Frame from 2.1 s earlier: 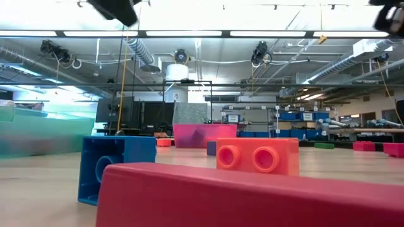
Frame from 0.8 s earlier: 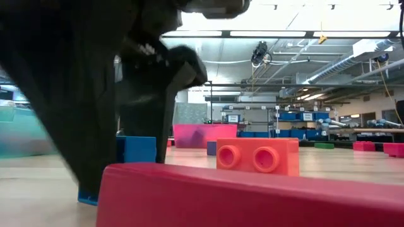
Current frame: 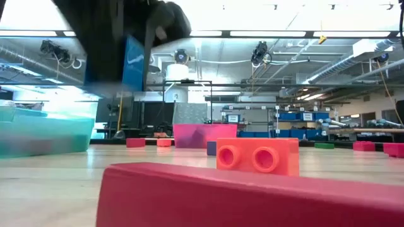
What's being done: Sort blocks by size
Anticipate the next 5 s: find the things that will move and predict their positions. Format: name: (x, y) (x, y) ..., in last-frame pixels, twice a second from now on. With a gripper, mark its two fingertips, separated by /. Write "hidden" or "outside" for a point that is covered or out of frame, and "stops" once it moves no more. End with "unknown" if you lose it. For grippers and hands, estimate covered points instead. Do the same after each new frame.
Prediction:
blue square toy brick: (115, 63) (114, 22) (77, 56) (40, 89) (33, 97) (33, 98) hidden hidden hidden hidden hidden
robot's left gripper: (133, 92)/(115, 86) (126, 35)/(122, 30) (51, 94)/(59, 92) (34, 107)/(46, 105) (34, 107)/(46, 104) (32, 113)/(48, 110) (30, 114)/(50, 112) (68, 82)/(76, 75) (100, 26)/(99, 12) (115, 17)/(111, 5) (123, 28)/(121, 21)
robot's right gripper: outside outside outside (363, 3)/(362, 8) (337, 16)/(335, 31) (356, 12)/(349, 32) (403, 30)/(389, 48) outside/(403, 100) outside outside (344, 116)/(348, 119)

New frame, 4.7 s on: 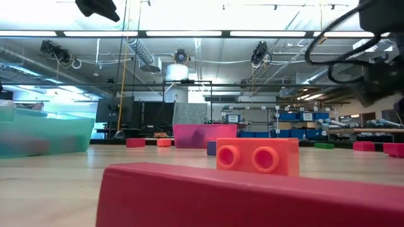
blue block: hidden (271, 69) (224, 82) (208, 107) hidden hidden hidden hidden hidden hidden hidden
green block: (324, 146) (324, 146) (324, 146) (324, 146) (324, 146) (324, 146) (324, 146) (324, 146) (324, 146) (324, 146) (309, 144)
robot's left gripper: (118, 21)/(115, 11) (132, 33)/(130, 25) (145, 49)/(146, 44) (144, 54)/(147, 49) (148, 49)/(152, 45) (149, 48)/(154, 42) stops
robot's right gripper: outside (287, 83)/(292, 87) (209, 83)/(214, 86) (210, 118)/(215, 120) (211, 106)/(219, 109) (258, 86)/(265, 89) (271, 84)/(281, 88) (310, 116)/(325, 116) (311, 133)/(323, 132) (319, 145)/(330, 143) (298, 149)/(307, 149)

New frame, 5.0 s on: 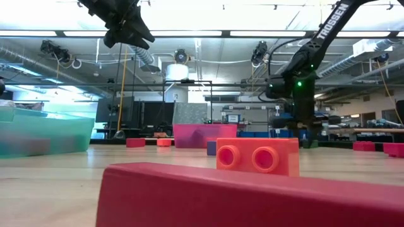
green block: (309, 144) (310, 144) (309, 144) (300, 141) (268, 66) hidden hidden hidden hidden (201, 23) hidden
robot's left gripper: (149, 48)/(154, 41) (149, 48)/(154, 42) (149, 48)/(154, 42) (146, 51)/(152, 45) (155, 39)/(160, 32) (190, 15)/outside (224, 0)/outside outside outside (213, 19)/(214, 15) (126, 12)/(127, 8)
robot's right gripper: (298, 149)/(307, 149) (302, 145)/(312, 145) (300, 142)/(313, 143) (297, 147)/(302, 147) (261, 72)/(264, 75) outside/(235, 2) outside/(234, 1) outside/(232, 0) outside/(232, 3) (241, 32)/(248, 45) (254, 40)/(262, 53)

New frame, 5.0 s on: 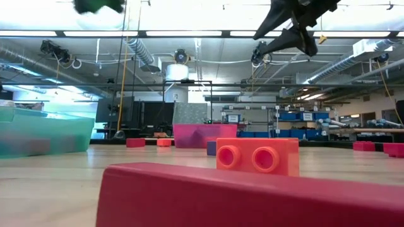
orange two-stud toy brick: (258, 158) (258, 158) (258, 158) (258, 158) (258, 158) (258, 158) (262, 158) (278, 156) hidden hidden hidden
robot's left gripper: (126, 12)/(127, 8) outside outside outside outside outside outside outside (85, 0)/outside outside outside
robot's right gripper: (254, 40)/(262, 53) (266, 30)/(271, 46) (299, 3)/(299, 28) outside outside (272, 22)/(271, 59) (228, 145)/(243, 155) (234, 132)/(242, 136) outside outside outside

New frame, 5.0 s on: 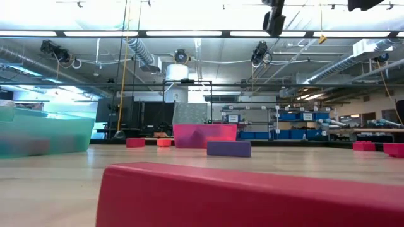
orange two-stud toy brick: hidden hidden hidden hidden hidden (199, 41) (143, 60) (84, 79) (57, 108) (54, 127) hidden
robot's left gripper: outside outside outside outside outside (210, 41)/(219, 33) (150, 80)/(156, 76) (87, 82)/(92, 78) (57, 116)/(65, 114) (50, 130)/(57, 128) (49, 130)/(55, 129)
robot's right gripper: outside outside outside outside outside/(224, 20) (232, 18)/(236, 46) (270, 82)/(284, 102) (270, 78)/(285, 98) (264, 72)/(279, 94) (263, 72)/(278, 94) (259, 67)/(274, 90)

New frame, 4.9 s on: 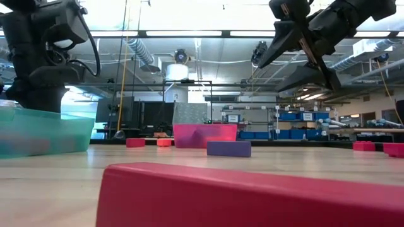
robot's left gripper: (49, 130)/(55, 129) (48, 130)/(57, 128) (63, 106)/(71, 102) (101, 74)/(106, 64) (117, 70)/(121, 59) (125, 85)/(127, 75) (130, 84)/(133, 73) (140, 77)/(145, 62) (141, 76)/(147, 61) (139, 67)/(144, 51) (120, 50)/(122, 35)
robot's right gripper: (260, 68)/(275, 91) (259, 67)/(274, 90) (259, 67)/(274, 90) (243, 34)/(254, 54) (316, 74)/(328, 84) outside outside outside outside outside (331, 75)/(339, 81)

